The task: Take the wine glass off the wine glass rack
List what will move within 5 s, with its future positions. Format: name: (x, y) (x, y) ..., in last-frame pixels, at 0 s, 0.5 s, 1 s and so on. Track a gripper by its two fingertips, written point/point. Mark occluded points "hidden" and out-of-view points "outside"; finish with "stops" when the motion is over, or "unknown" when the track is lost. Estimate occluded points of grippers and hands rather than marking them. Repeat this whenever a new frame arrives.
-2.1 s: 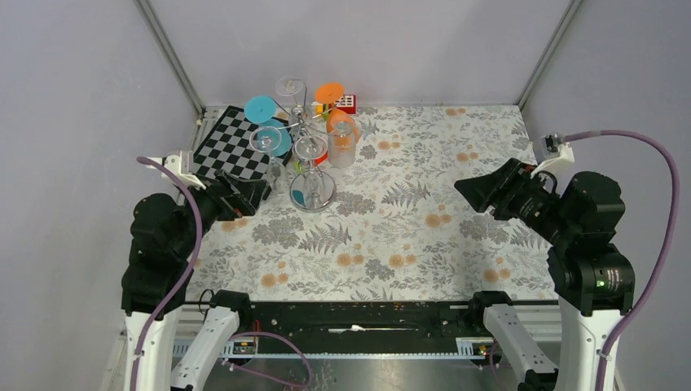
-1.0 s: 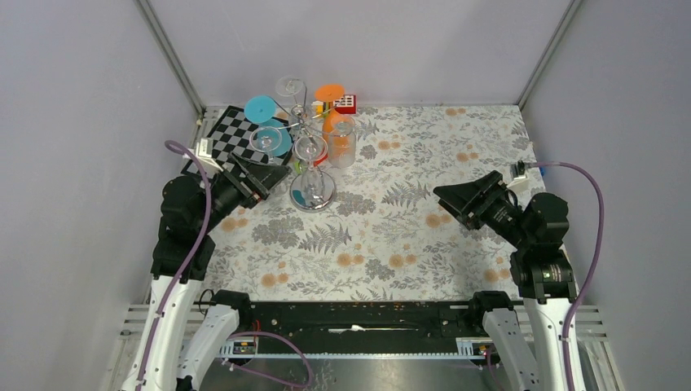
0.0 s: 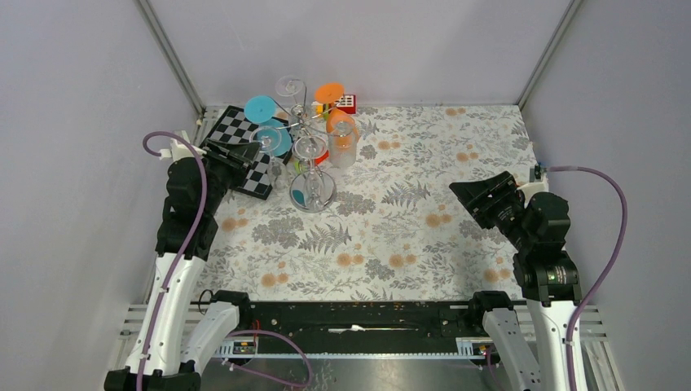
clear wine glass: (274, 168) (273, 165) (271, 161) (267, 157) (267, 151) (276, 151) (283, 159) (284, 176) (290, 197) (301, 219) (301, 224)
robot's left gripper: (255, 152)/(258, 144) (254, 148)/(255, 145) (256, 145)/(256, 145) (247, 140)/(247, 140) (247, 130)/(247, 130) (261, 128)/(261, 128) (268, 138)/(268, 138) (261, 163)/(261, 163) (272, 186)/(272, 186) (281, 208)/(281, 208) (284, 213)/(284, 213)
robot's right gripper: (452, 184)/(460, 195) (456, 186)/(465, 197) (457, 187)/(466, 199) (456, 188)/(465, 200) (454, 187)/(465, 201) (453, 187)/(463, 201) (448, 185)/(458, 201) (438, 184)/(447, 196) (383, 201)/(387, 198) (326, 233)/(329, 211) (305, 239)/(305, 215)

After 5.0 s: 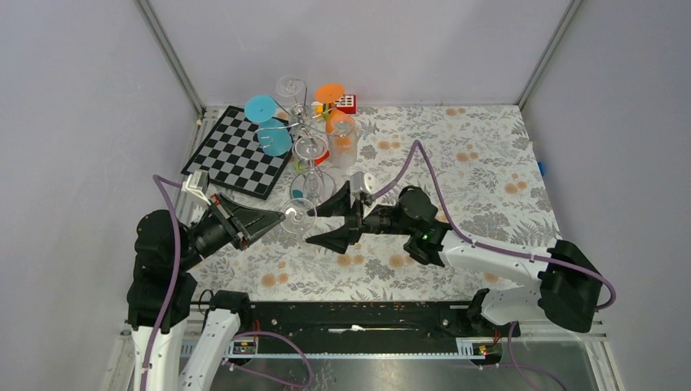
clear wine glass: (301, 224) (303, 226) (314, 232) (376, 201) (414, 201) (408, 197) (391, 201) (386, 200) (383, 194) stops
robot's left gripper: (284, 213)/(284, 213) (285, 216)/(285, 216) (280, 217)/(282, 205) (280, 204)/(286, 201) (339, 211)/(350, 207) (348, 209)/(356, 202) (353, 208)/(357, 198) (339, 211)/(344, 200) (353, 212)/(355, 203) (361, 209)/(361, 203) (364, 202)/(364, 200)
robot's right gripper: (306, 238)/(307, 213) (293, 229)/(293, 223) (305, 218)/(305, 216) (401, 164)/(401, 163) (447, 175)/(448, 175) (444, 171)/(444, 172) (422, 176)/(422, 177) (416, 171)/(416, 172) (418, 165)/(418, 166) (408, 162)/(407, 163) (415, 162)/(414, 162)

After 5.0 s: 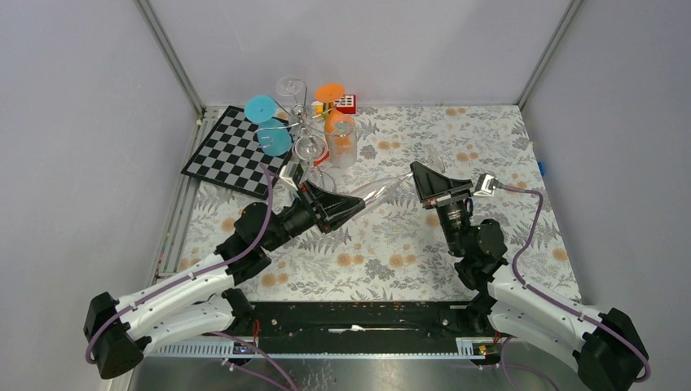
clear wine glass: (383, 189) (387, 189) (391, 188) (387, 184) (388, 179) (389, 179) (395, 185) stops
robot's left gripper: (364, 202)/(363, 200) (368, 200)/(367, 197) (365, 197)/(364, 195) (365, 191)/(365, 190) (376, 177)/(376, 176) (391, 174)/(392, 174) (393, 186)/(394, 186) (392, 191)/(393, 191) (390, 188)/(392, 189) (385, 177)/(405, 184) (364, 150)/(397, 160)
robot's right gripper: (414, 162)/(414, 162) (421, 162)/(420, 162) (426, 162)/(426, 162) (426, 161)/(423, 165) (435, 190)/(436, 195) (447, 217)/(463, 225) (447, 231)/(463, 239) (444, 233)/(461, 242) stops

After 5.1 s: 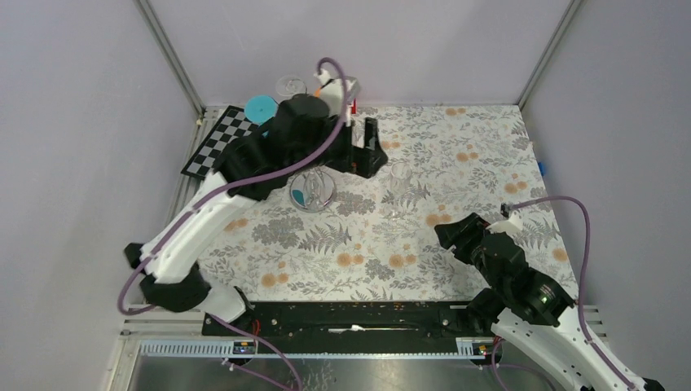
clear wine glass: (312, 174) (312, 174) (312, 174) (312, 174) (312, 174) (312, 174) (309, 174) (307, 171) (305, 165) (314, 164) (335, 168)
robot's left gripper: (352, 147)/(386, 157) (276, 159)/(310, 162) (252, 162)/(286, 164) (245, 166)/(279, 168) (243, 168)/(277, 169) (241, 167)/(276, 169) (238, 168)/(273, 168) (236, 170)/(271, 168) (236, 170)/(271, 168) (236, 170)/(271, 168) (262, 171)/(297, 172)
robot's right gripper: (436, 226)/(451, 235) (376, 186)/(386, 195) (335, 141)/(339, 152) (327, 142)/(332, 153) (322, 147)/(323, 149) (320, 146)/(322, 148) (320, 146)/(320, 146) (313, 151)/(313, 151) (308, 141)/(308, 141) (318, 136)/(318, 136) (342, 144)/(342, 144)

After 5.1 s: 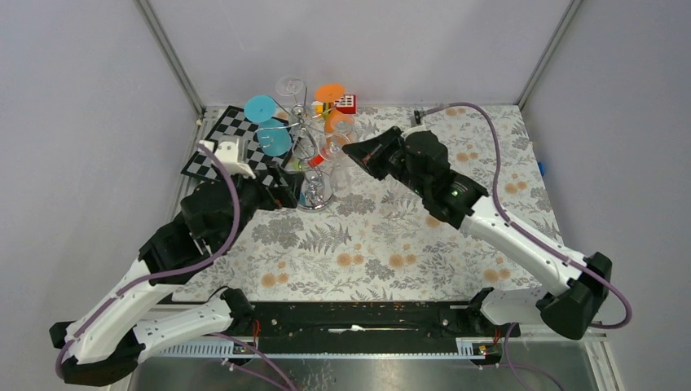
clear wine glass: (339, 168) (356, 190) (365, 199) (368, 199) (370, 199) (376, 200) (375, 201) (373, 205) (381, 203) (406, 179) (415, 155)
robot's left gripper: (269, 171)/(304, 173) (321, 184)/(346, 187) (352, 195)/(363, 195) (357, 194)/(358, 194) (363, 194)/(363, 194) (366, 196)/(366, 196) (359, 192)/(359, 192) (359, 198)/(359, 198) (361, 205)/(353, 195) (344, 193)/(345, 184) (357, 191)/(348, 180)
robot's right gripper: (346, 147)/(346, 147) (372, 176)/(372, 176) (372, 192)/(372, 192) (371, 192)/(371, 192) (391, 190)/(396, 195) (399, 210)/(411, 192) (393, 224)/(406, 190) (379, 234)/(386, 203) (375, 231)/(380, 207) (384, 191)/(394, 171) (373, 164)/(378, 147)

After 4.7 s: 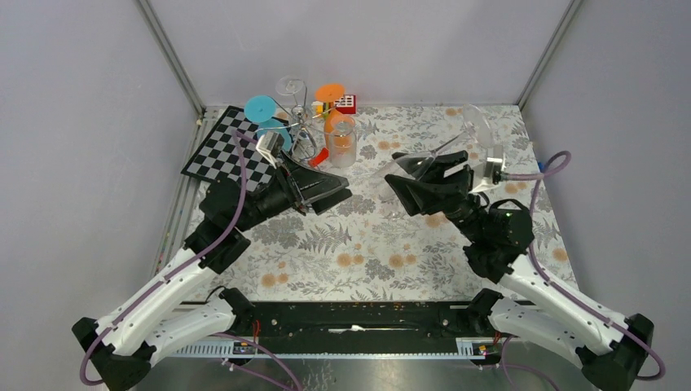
clear wine glass: (422, 161) (408, 150) (395, 147) (384, 155) (377, 153) (377, 143) (404, 133) (456, 160) (436, 193) (429, 201) (423, 203)
robot's left gripper: (352, 191)/(348, 180) (355, 181)/(343, 175) (354, 177)/(342, 174) (348, 173)/(341, 171) (346, 171)/(345, 171) (340, 159)/(339, 159) (377, 138)/(377, 138) (444, 173)/(445, 173) (442, 209)/(444, 210) (430, 208)/(431, 209) (422, 211)/(423, 212)
robot's right gripper: (386, 171)/(393, 153) (376, 160)/(378, 143) (369, 159)/(368, 142) (355, 166)/(355, 147) (355, 165)/(354, 146) (364, 174)/(364, 144) (405, 199)/(416, 175) (463, 231)/(480, 211) (467, 233)/(488, 215) (469, 230)/(492, 215) (471, 228)/(494, 217)

